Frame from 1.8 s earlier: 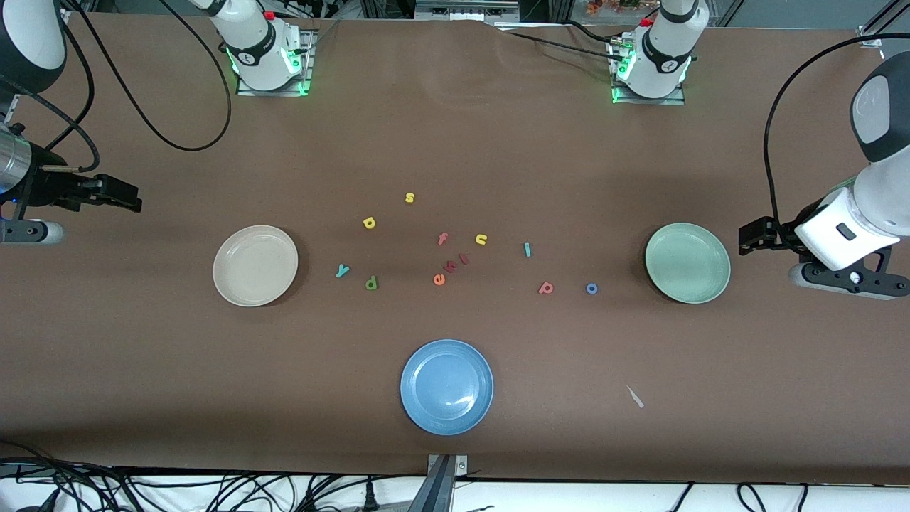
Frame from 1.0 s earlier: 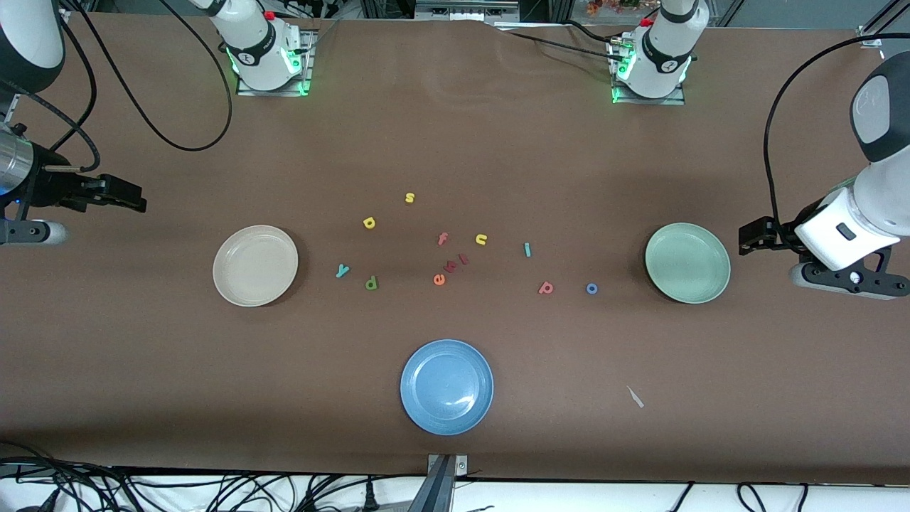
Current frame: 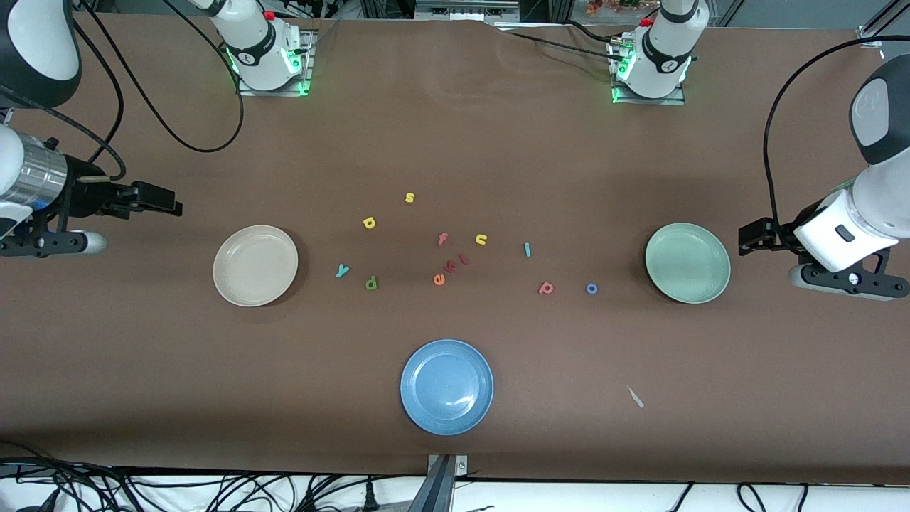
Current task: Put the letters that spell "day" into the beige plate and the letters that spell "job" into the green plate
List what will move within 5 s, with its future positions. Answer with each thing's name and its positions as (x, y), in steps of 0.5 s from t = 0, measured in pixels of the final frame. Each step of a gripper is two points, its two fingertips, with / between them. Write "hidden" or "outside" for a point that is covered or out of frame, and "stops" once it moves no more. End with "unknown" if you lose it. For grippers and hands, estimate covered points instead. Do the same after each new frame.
teal letter y: (341, 270) (341, 270) (341, 270) (341, 270) (341, 270) (341, 270) hidden (340, 270) (331, 272) (322, 273) (301, 272)
robot's left gripper: (742, 250)/(798, 258) (751, 265)/(803, 269) (732, 279)/(782, 284) (640, 285)/(683, 287) (592, 296)/(629, 292) (574, 291)/(607, 285) (579, 287)/(597, 284) (584, 287)/(593, 285) (657, 267)/(667, 267) (713, 266)/(723, 266) (707, 273)/(736, 274)
robot's right gripper: (131, 213)/(179, 210) (152, 219)/(198, 213) (172, 228)/(216, 218) (236, 238)/(279, 234) (289, 242)/(329, 248) (308, 257)/(344, 267) (320, 266)/(354, 277) (327, 262)/(358, 272) (336, 267)/(351, 271) (333, 269)/(343, 272) (260, 267)/(271, 268)

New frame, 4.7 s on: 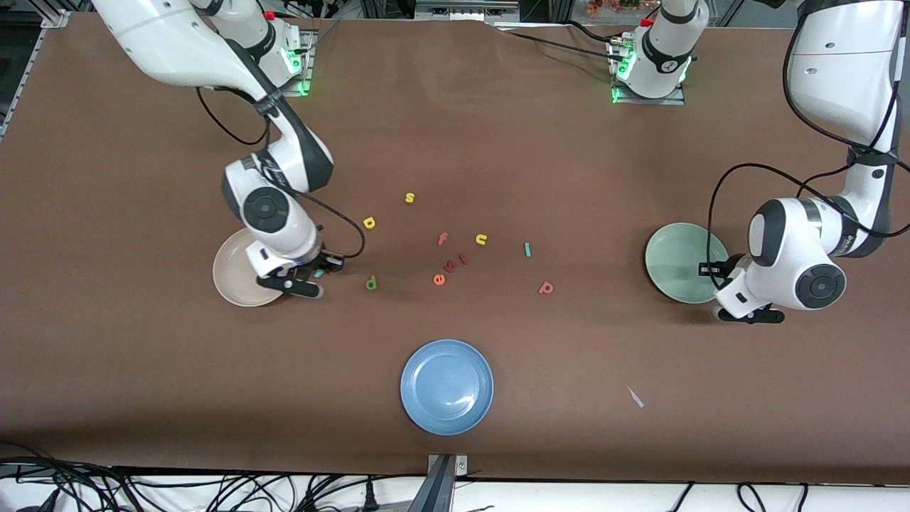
teal letter y: (318, 273) (293, 271) (268, 269) (262, 269) (262, 269) (262, 269) (262, 269) (262, 269) (262, 269) hidden hidden
robot's left gripper: (707, 267)/(718, 267) (719, 277)/(761, 279) (742, 259)/(794, 259) (757, 259)/(809, 255) (661, 261)/(709, 256) (570, 294)/(609, 283) (537, 298)/(571, 282) (535, 291)/(557, 281) (540, 291)/(552, 285) (562, 296)/(576, 290) (698, 278)/(716, 273)
robot's right gripper: (317, 267)/(327, 270) (246, 264)/(257, 265) (240, 256)/(271, 259) (307, 266)/(339, 270) (351, 266)/(382, 269) (357, 271)/(385, 273) (358, 274)/(384, 276) (363, 279)/(383, 280) (366, 283)/(376, 283) (329, 293)/(339, 292) (257, 258)/(267, 257)

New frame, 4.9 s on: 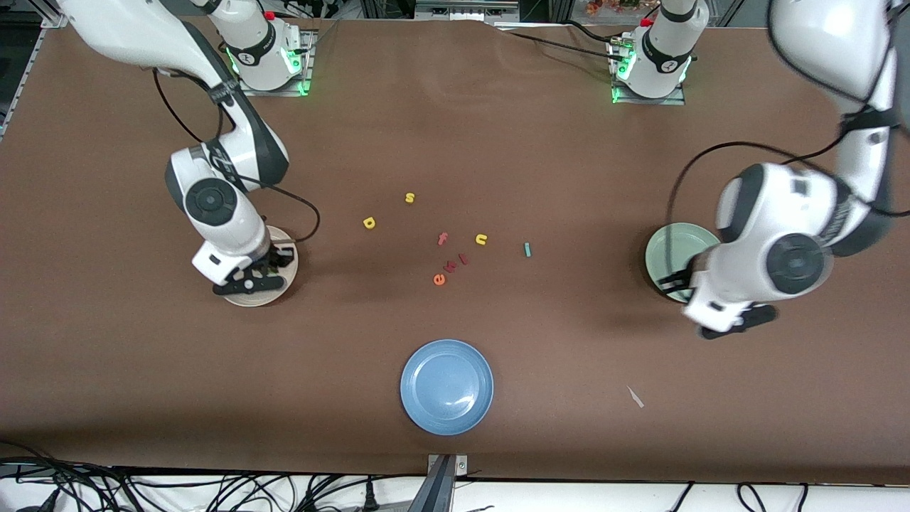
yellow letter d: (368, 222) (368, 222) hidden hidden (368, 222) (368, 222) (359, 226) (347, 232) (305, 239) (272, 251) (282, 263)
robot's left gripper: (671, 281)/(688, 275) (755, 272)/(773, 268) (738, 277)/(755, 274) (718, 285)/(734, 282) (686, 282)/(725, 277) (580, 258)/(619, 246) (524, 258)/(556, 245) (518, 256)/(547, 244) (517, 254)/(545, 242) (517, 254)/(543, 244) (525, 251)/(535, 247)
robot's right gripper: (263, 269)/(274, 268) (248, 239)/(279, 238) (294, 227)/(329, 232) (344, 218)/(375, 229) (353, 215)/(380, 230) (361, 214)/(386, 228) (365, 219)/(382, 227) (368, 222)/(378, 227) (294, 238)/(306, 241) (257, 241)/(270, 242) (252, 240)/(277, 243)

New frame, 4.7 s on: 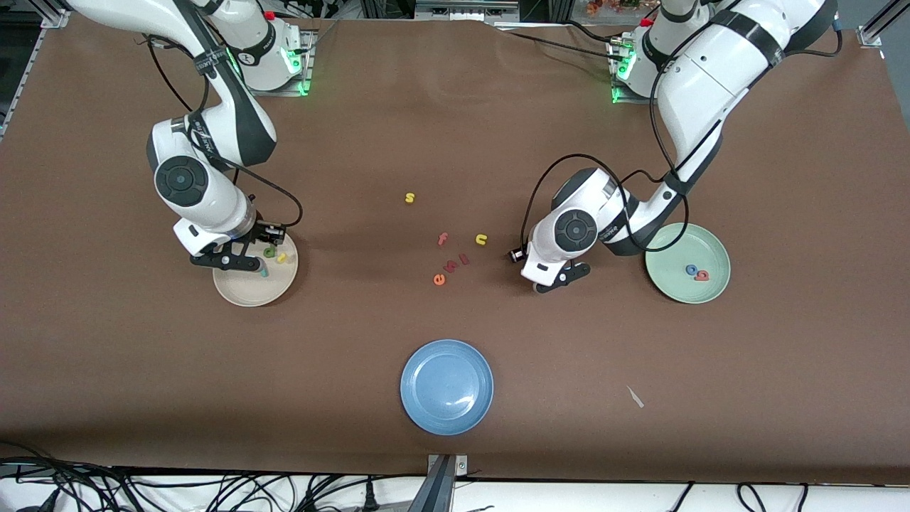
robot's left gripper: (518, 254)/(541, 244) (535, 249)/(538, 248) (634, 248)/(637, 248) (693, 251)/(696, 251) (690, 260)/(713, 257) (719, 275)/(763, 267) (729, 276)/(773, 267) (742, 274)/(787, 264) (746, 277)/(792, 267) (769, 292)/(821, 282) (763, 284)/(818, 275)
robot's right gripper: (254, 240)/(274, 243) (249, 241)/(277, 244) (220, 232)/(265, 236) (130, 195)/(184, 191) (96, 192)/(147, 188) (95, 193)/(149, 188) (84, 192)/(139, 188) (80, 192)/(135, 188) stops

